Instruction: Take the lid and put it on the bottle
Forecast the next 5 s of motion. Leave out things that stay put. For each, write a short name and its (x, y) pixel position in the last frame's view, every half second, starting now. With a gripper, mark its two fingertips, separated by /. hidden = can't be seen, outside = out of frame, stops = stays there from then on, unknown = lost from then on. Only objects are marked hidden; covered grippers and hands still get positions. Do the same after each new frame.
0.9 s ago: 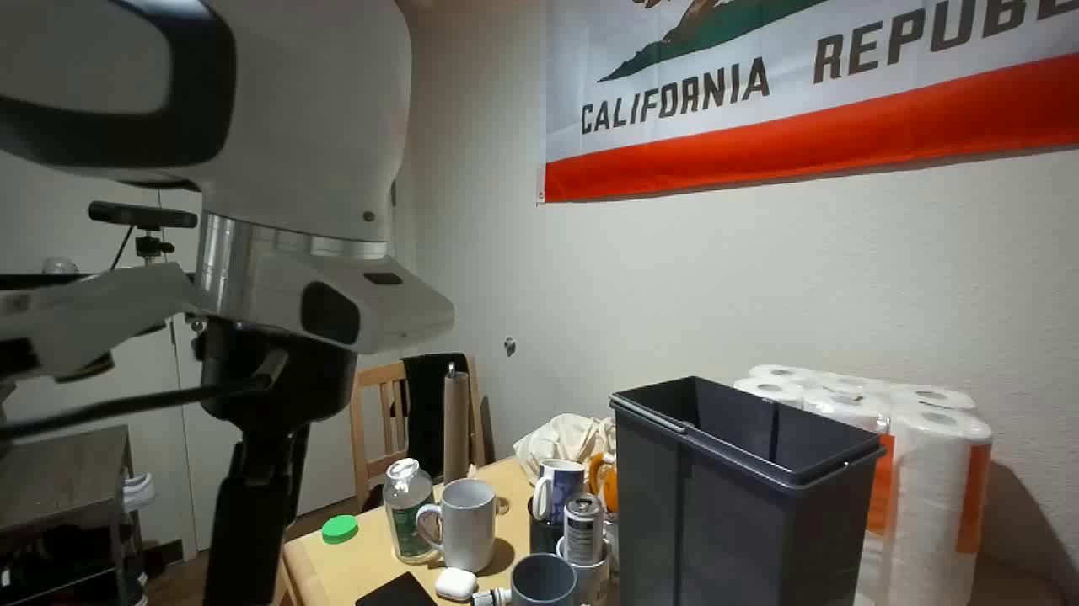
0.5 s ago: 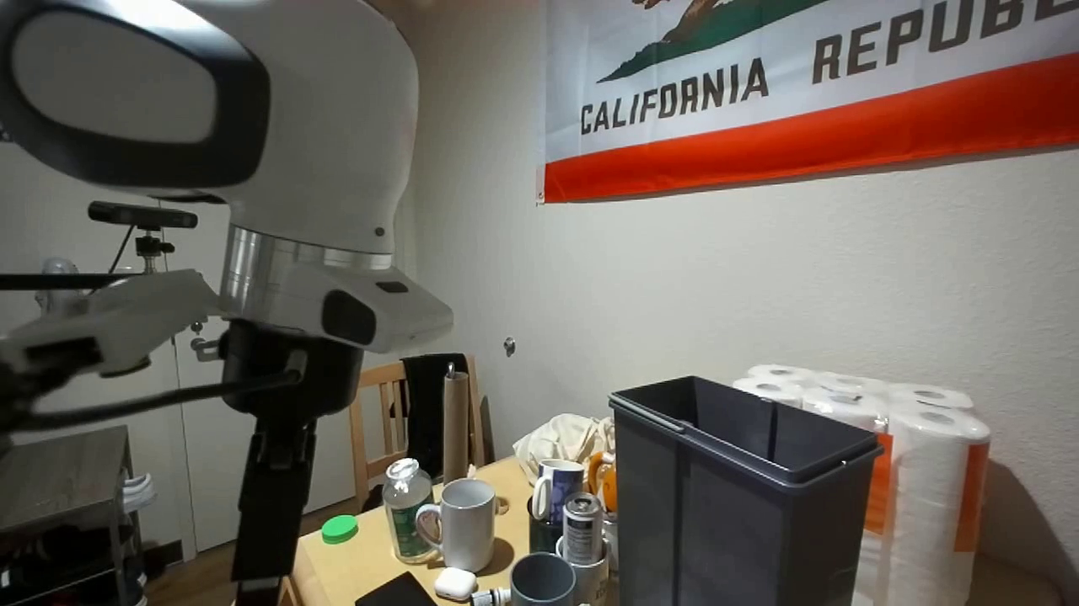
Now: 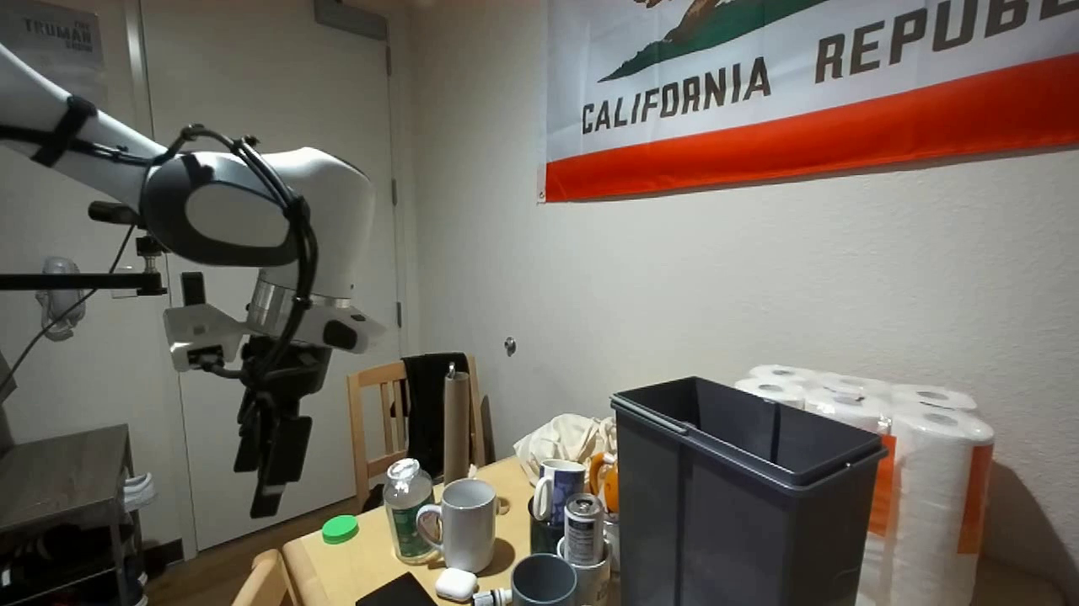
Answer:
green lid: (339, 529) (339, 529) (339, 529) (338, 529) (336, 529) (335, 529) (341, 530) (327, 500) (332, 458) (375, 453) (391, 461)
gripper: (265, 511)/(246, 471) (281, 507)/(248, 482) (317, 533)/(282, 511) (338, 537)/(302, 518) (347, 542)/(309, 526) (352, 535)/(315, 523) (357, 537)/(331, 527) (347, 509)/(321, 499) (344, 467)/(320, 458) (389, 461)/(368, 452) (403, 471)/(383, 460)

